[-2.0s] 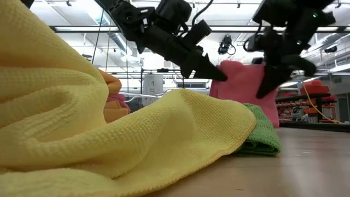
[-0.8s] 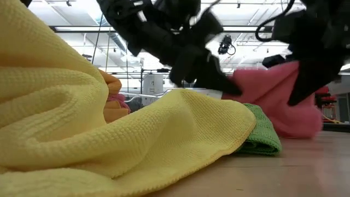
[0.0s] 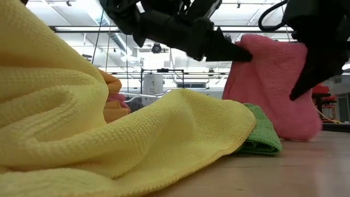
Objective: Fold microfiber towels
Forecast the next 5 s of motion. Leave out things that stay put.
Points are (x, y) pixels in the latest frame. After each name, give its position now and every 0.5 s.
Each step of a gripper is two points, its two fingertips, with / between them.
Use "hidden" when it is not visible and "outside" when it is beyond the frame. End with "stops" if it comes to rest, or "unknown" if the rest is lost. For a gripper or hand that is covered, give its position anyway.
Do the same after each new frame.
pink microfiber towel: (271, 89) (271, 94) (261, 102) (232, 84) (235, 106) (252, 117) (265, 118) (275, 125) (279, 128) (286, 129) (297, 130)
robot's left gripper: (252, 56)/(253, 56) (245, 73)/(245, 73) (226, 58)/(225, 57) (216, 63)/(213, 62) (211, 67)/(208, 66) (207, 70)/(204, 68) (206, 70)/(203, 68) (203, 73)/(200, 71) stops
robot's right gripper: (288, 98)/(286, 98) (286, 95)/(285, 94) (269, 96)/(268, 96) (236, 75)/(236, 74) (247, 112)/(247, 111) (269, 137)/(259, 130) (286, 107)/(270, 100) (297, 92)/(282, 90) (268, 116)/(264, 112) (313, 132)/(312, 127) (306, 108)/(295, 105)

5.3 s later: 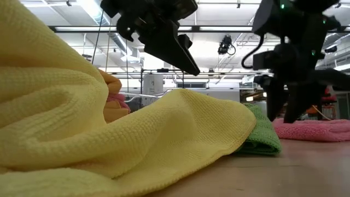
pink microfiber towel: (304, 130) (285, 127) (285, 127) (285, 127) (285, 127) (288, 128) (298, 129) (301, 130) (303, 130) stops
green microfiber towel: (246, 131) (246, 131) (246, 131) (246, 131) (246, 131) (246, 131) (246, 131) (252, 132) (254, 130) stops
robot's left gripper: (200, 74)/(196, 72) (199, 74)/(195, 72) (197, 75)/(193, 73) (195, 76)/(191, 74) (194, 77)/(190, 75) (195, 76)/(191, 74) (242, 97)/(241, 98) (277, 123)/(279, 124) (268, 118)/(269, 118) (261, 137)/(261, 137) (260, 139)/(260, 139)
robot's right gripper: (286, 124)/(271, 120) (259, 129)/(262, 127) (262, 113)/(258, 111) (278, 123)/(270, 116) (289, 134)/(279, 124) (291, 136)/(288, 133) (309, 138)/(308, 138) (301, 136)/(300, 136) (311, 139)/(310, 139) (313, 131)/(308, 131) (305, 107)/(286, 104)

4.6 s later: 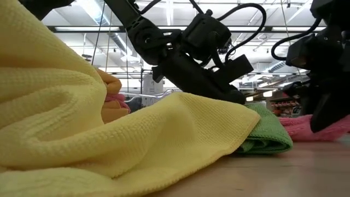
pink microfiber towel: (304, 129) (305, 130) (304, 131) (306, 125) (307, 123) (303, 123) (297, 123) (291, 123) stops
green microfiber towel: (255, 130) (255, 130) (255, 130) (246, 134) (241, 136) (242, 136) (242, 136) (241, 136) (237, 135) (235, 135) (235, 135)
robot's left gripper: (261, 138)/(261, 138) (260, 139)/(260, 139) (260, 139)/(260, 140) (261, 139)/(261, 139) (260, 133)/(260, 134) (264, 138)/(264, 140) (264, 139)/(264, 140) (263, 140)/(263, 141) (250, 119)/(250, 120) (263, 108)/(265, 111) (245, 130)/(246, 132)
robot's right gripper: (311, 130)/(302, 130) (304, 113)/(285, 107) (295, 143)/(281, 132) (297, 118)/(296, 118) (317, 108)/(316, 108) (287, 108)/(286, 108) (266, 114)/(266, 115) (256, 132)/(255, 132) (255, 136)/(253, 136) (256, 136)/(253, 136) (258, 130)/(255, 130)

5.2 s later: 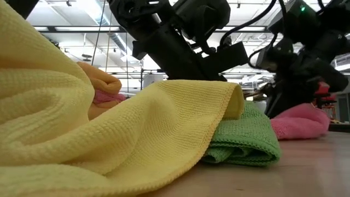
pink microfiber towel: (291, 122) (288, 118) (287, 120) (286, 122) (285, 123) (285, 123) (276, 121) (273, 114) (271, 105) (268, 96) (264, 82)
robot's left gripper: (244, 131)/(245, 133) (243, 131)/(245, 133) (243, 131)/(244, 134) (243, 131)/(244, 134) (243, 131)/(244, 134) (243, 132)/(244, 134) (242, 131)/(244, 134) (246, 103)/(247, 106) (248, 61)/(257, 76) (249, 57)/(269, 65) (246, 62)/(264, 72)
robot's right gripper: (267, 122)/(264, 122) (267, 88)/(263, 90) (285, 119)/(283, 119) (285, 99)/(281, 99) (297, 123)/(275, 116) (288, 141)/(262, 117) (275, 138)/(258, 120) (268, 118)/(266, 116) (275, 94)/(274, 93) (260, 94)/(259, 94) (257, 73)/(257, 73)

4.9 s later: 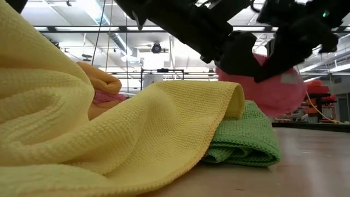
pink microfiber towel: (264, 85) (268, 70) (269, 70) (216, 63) (167, 58) (132, 61) (114, 74) (115, 91) hidden hidden hidden
robot's left gripper: (245, 64)/(263, 75) (249, 60)/(264, 68) (251, 68)/(255, 71) (220, 67)/(221, 67) (163, 62)/(163, 61) (129, 61)/(129, 61) (111, 68)/(111, 68) (110, 85)/(111, 86) (121, 89)/(122, 90) (127, 109)/(127, 110) (136, 113)/(137, 115)
robot's right gripper: (256, 81)/(255, 81) (260, 67)/(260, 67) (263, 65)/(261, 66) (276, 48)/(268, 53) (273, 63)/(267, 65) (266, 62)/(261, 64) (262, 62)/(258, 64) (262, 62)/(258, 63) (262, 61)/(258, 63) (262, 61)/(258, 63) (265, 60)/(260, 62)

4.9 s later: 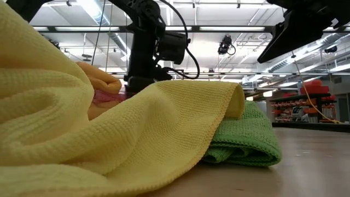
robot's left gripper: (133, 113)/(134, 114) (138, 106)/(139, 108) (139, 89)/(141, 89) (143, 110)/(144, 108) (141, 123)/(141, 122) (128, 123)/(129, 124) (136, 105)/(137, 105) (132, 100)/(127, 102) (137, 105)/(129, 110) (139, 109)/(138, 110) (150, 104)/(149, 104)

